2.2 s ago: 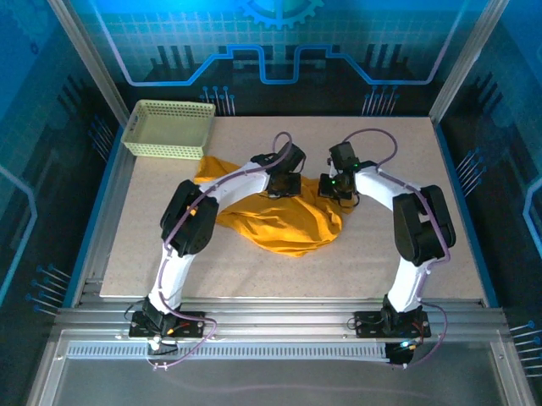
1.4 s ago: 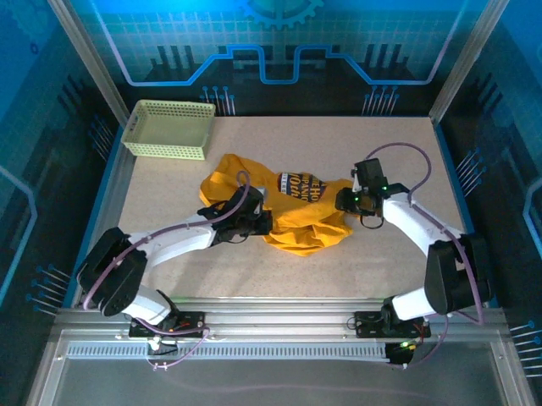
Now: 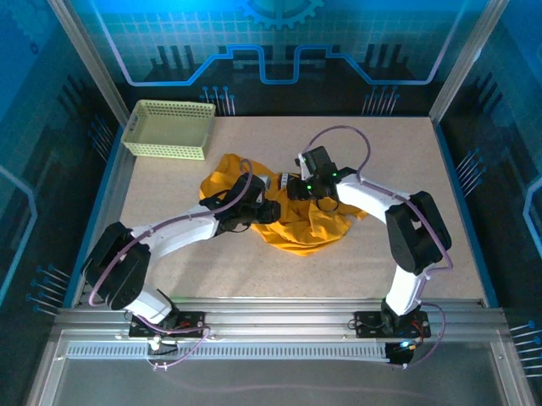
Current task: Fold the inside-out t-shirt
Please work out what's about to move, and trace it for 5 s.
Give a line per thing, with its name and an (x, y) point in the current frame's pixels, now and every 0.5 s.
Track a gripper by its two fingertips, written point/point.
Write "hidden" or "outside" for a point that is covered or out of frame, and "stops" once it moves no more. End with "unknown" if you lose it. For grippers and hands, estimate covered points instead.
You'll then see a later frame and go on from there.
robot's left gripper: (266, 210)/(277, 211) (270, 208)/(277, 208) (269, 209)/(277, 209) (262, 206)/(270, 205) (256, 204)/(271, 203) (244, 204)/(262, 203) (269, 193)/(298, 196) (269, 196)/(289, 200) (262, 201)/(263, 201) (269, 197)/(269, 197) (263, 193)/(263, 193)
robot's right gripper: (291, 191)/(301, 190) (291, 209)/(300, 209) (288, 214)/(291, 214) (297, 200)/(298, 200) (304, 189)/(305, 189) (277, 191)/(288, 191) (321, 195)/(337, 198) (329, 204)/(346, 209) (305, 209)/(320, 210) (286, 207)/(298, 205) (304, 201)/(305, 201)

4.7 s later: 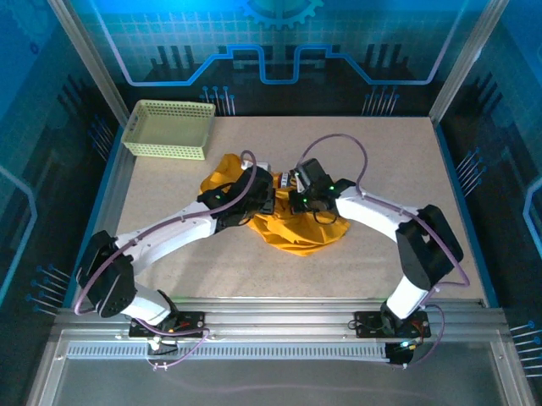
robot's left gripper: (267, 195)/(267, 195) (267, 189)/(267, 189) (267, 199)/(268, 199) (270, 197)/(270, 197) (270, 197)/(271, 197) (269, 197)/(270, 197) (267, 184)/(273, 184) (263, 193)/(285, 197) (279, 204)/(293, 204) (286, 205)/(286, 205) (281, 197)/(281, 197)
robot's right gripper: (294, 201)/(294, 201) (306, 207)/(306, 207) (312, 200)/(321, 200) (288, 208)/(297, 206) (292, 207)/(305, 205) (295, 200)/(296, 200) (303, 202)/(303, 202) (312, 199)/(313, 199) (303, 200)/(304, 200) (306, 201)/(307, 201) (314, 197)/(318, 198)

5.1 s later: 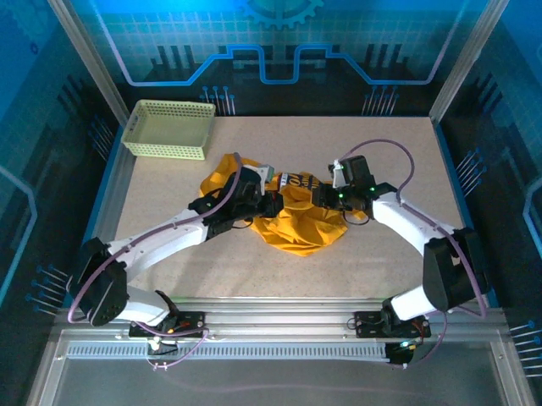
orange t-shirt: (280, 203) (280, 203) (280, 203) (281, 203) (281, 203) (281, 203) (282, 203) (289, 204) (294, 206) stops
robot's left gripper: (282, 201)/(283, 201) (286, 226)/(286, 226) (284, 249)/(284, 249) (286, 248)/(286, 248) (286, 248)/(286, 248) (289, 245)/(289, 245) (291, 240)/(296, 241) (227, 201)/(245, 197) (204, 203)/(216, 196) (209, 197)/(213, 194) (213, 197)/(213, 197)
robot's right gripper: (313, 198)/(322, 199) (300, 214)/(313, 215) (314, 226)/(325, 227) (303, 233)/(310, 233) (305, 232)/(314, 232) (316, 226)/(316, 226) (338, 230)/(339, 230) (377, 208)/(378, 208) (397, 206)/(397, 207) (399, 205)/(399, 206) (400, 197)/(400, 197)

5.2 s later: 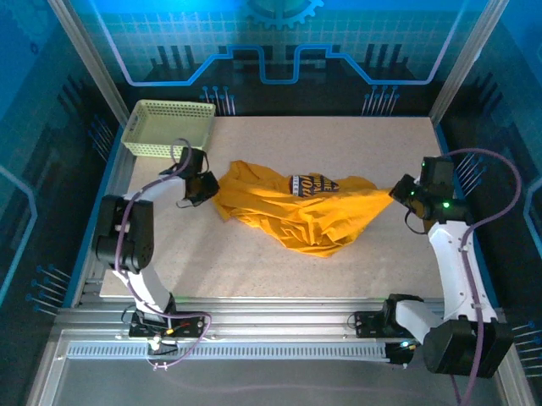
orange t-shirt: (297, 206) (288, 165) (285, 212) (286, 212) (286, 211) (286, 211) (286, 211) (286, 211) (282, 194) (285, 161) (295, 150)
robot's left gripper: (212, 191)/(212, 191) (167, 109)/(167, 109) (195, 185)/(195, 185) (189, 185)/(189, 185) (189, 190)/(189, 190) (189, 189)/(189, 189) (190, 190)/(190, 190) (190, 190)/(190, 190) (183, 176)/(183, 176) (152, 94)/(152, 94) (155, 70)/(155, 70)
robot's right gripper: (402, 188)/(402, 189) (442, 123)/(443, 124) (329, 193)/(329, 193) (317, 217)/(334, 214) (301, 238)/(313, 233) (301, 243)/(315, 235) (298, 251)/(310, 239) (301, 244)/(304, 240) (333, 182)/(333, 182) (433, 80)/(434, 80) (437, 57)/(439, 57)

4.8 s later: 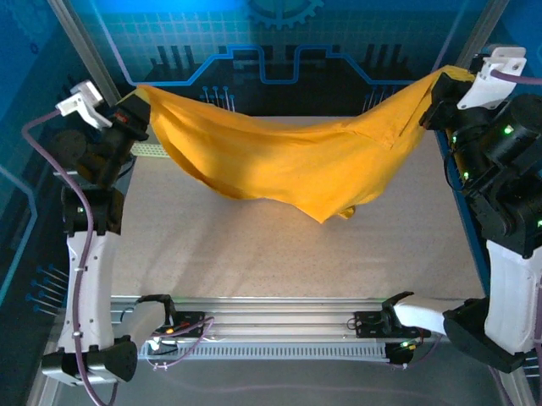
orange t-shirt: (296, 151) (294, 150) (312, 115) (319, 156) (316, 188) (310, 198) (309, 203) (316, 198) (323, 192) stops
robot's left gripper: (143, 90)/(143, 90) (184, 98)/(184, 98) (143, 63)/(143, 63) (135, 85)/(135, 85) (192, 91)/(192, 91) (214, 130)/(219, 126) (203, 145)/(222, 134) (233, 204)/(250, 196) (251, 189)/(266, 181) (245, 202)/(268, 200) (252, 228)/(269, 228)
robot's right gripper: (447, 71)/(448, 71) (405, 48)/(406, 48) (461, 30)/(462, 30) (502, 54)/(504, 54) (411, 25)/(412, 24) (355, 80)/(363, 79) (353, 114)/(379, 116) (330, 209)/(350, 215) (359, 171)/(376, 182) (331, 171)/(352, 175) (302, 217)/(322, 218)

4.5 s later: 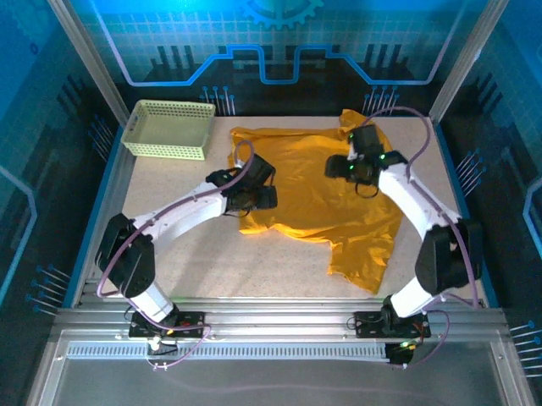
orange t-shirt: (324, 190) (324, 190) (323, 190) (323, 188) (323, 188) (323, 188) (323, 188) (323, 189) (318, 189) (305, 180) (307, 180)
robot's left gripper: (245, 201)/(268, 199) (252, 228)/(269, 228) (251, 231)/(258, 231) (248, 229)/(248, 229) (256, 229)/(266, 228) (261, 230)/(264, 229) (250, 220)/(250, 220) (216, 228)/(216, 228) (209, 214)/(209, 214) (195, 203)/(195, 203) (199, 205)/(199, 205)
robot's right gripper: (332, 170)/(354, 174) (302, 217)/(322, 218) (312, 210)/(331, 216) (313, 208)/(332, 214) (314, 208)/(333, 213) (315, 208)/(334, 213) (317, 207)/(336, 213) (328, 203)/(346, 211) (333, 223)/(354, 229) (309, 207)/(329, 211) (331, 263)/(353, 265)

